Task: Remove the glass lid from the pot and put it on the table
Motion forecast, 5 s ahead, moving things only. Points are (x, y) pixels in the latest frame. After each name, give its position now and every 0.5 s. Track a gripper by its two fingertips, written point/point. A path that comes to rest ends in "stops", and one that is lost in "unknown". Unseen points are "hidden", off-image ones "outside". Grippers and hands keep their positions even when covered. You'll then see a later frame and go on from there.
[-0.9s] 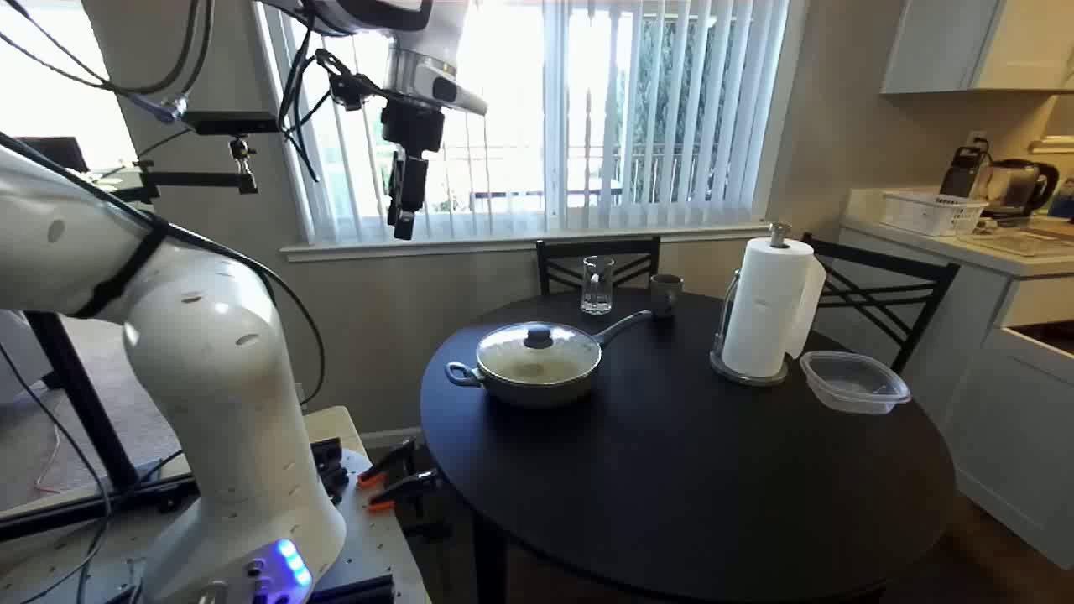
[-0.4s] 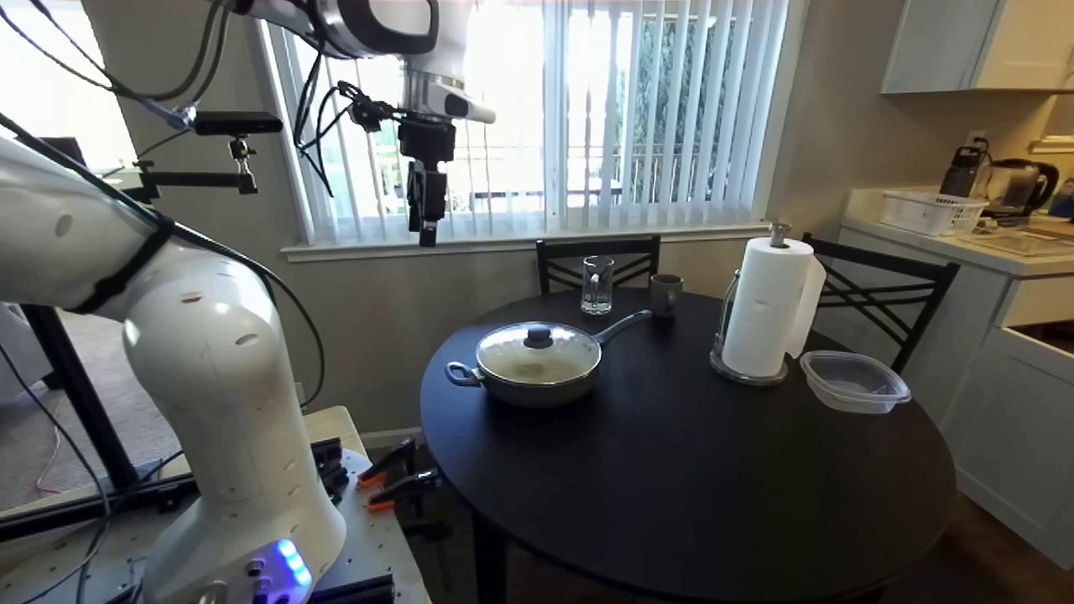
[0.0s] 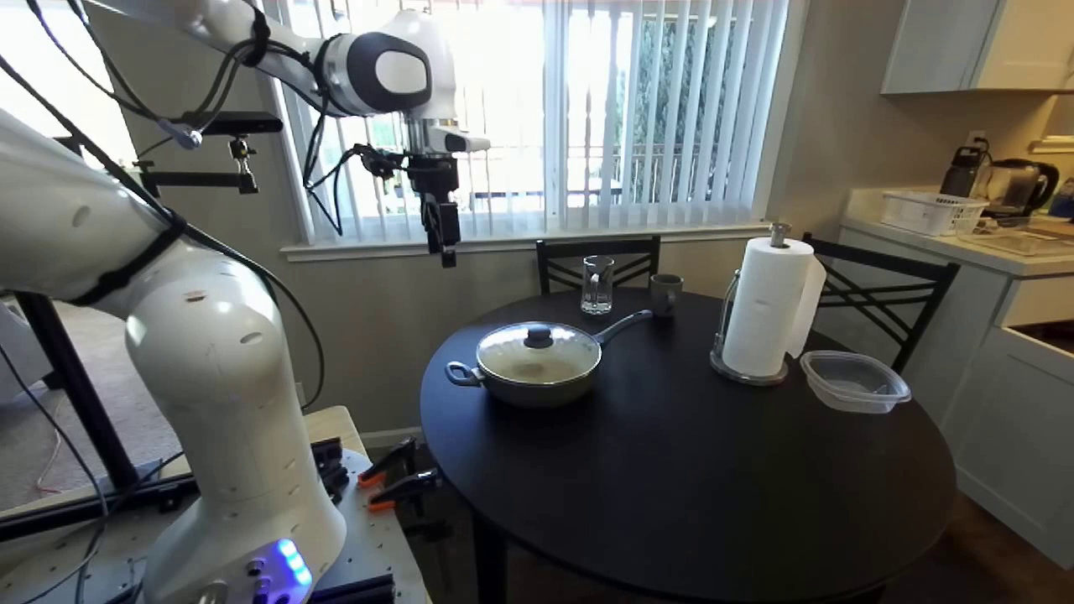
gripper: (449, 267)/(437, 255) (460, 280)/(449, 269) (477, 283)/(467, 272) (481, 285)/(470, 274) (500, 300)/(489, 286) (525, 336)/(515, 318) (540, 332)/(528, 317) (545, 344)/(533, 329) stops

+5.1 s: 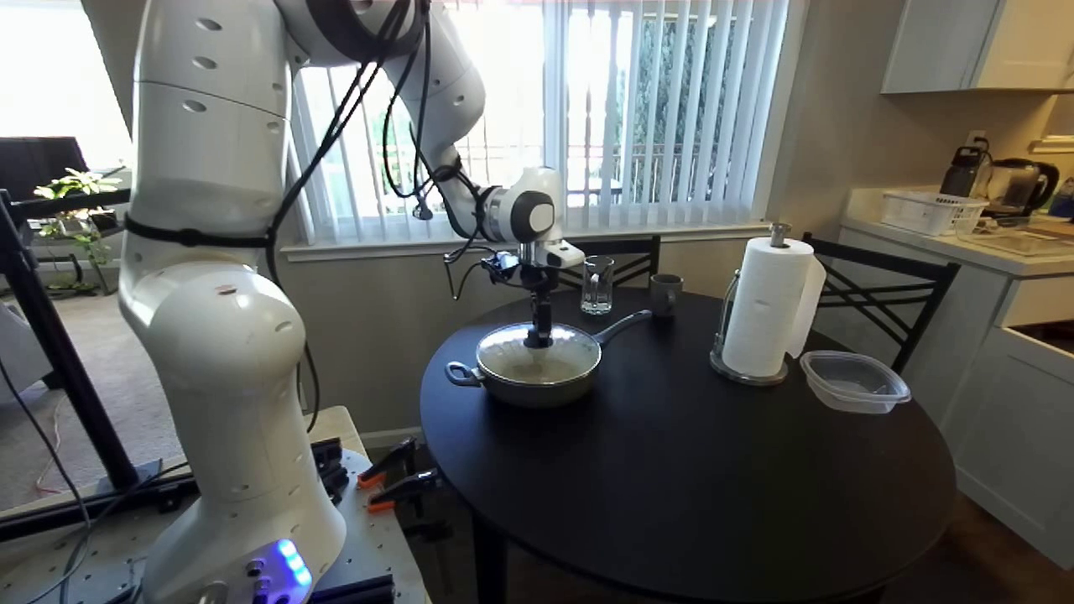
glass pot lid: (539, 351) (539, 351) (539, 351) (539, 351) (539, 351) (542, 351) (559, 337) (593, 359) (633, 396) (647, 428) (644, 451)
gripper: (542, 347)/(538, 330) (538, 345)/(534, 328) (541, 346)/(537, 330) (539, 346)/(536, 330) (538, 344)/(536, 334) (540, 343)/(539, 333) (557, 328)/(556, 318) (589, 347)/(591, 336) (633, 381)/(639, 368) (643, 423)/(652, 409) (636, 441)/(646, 426)

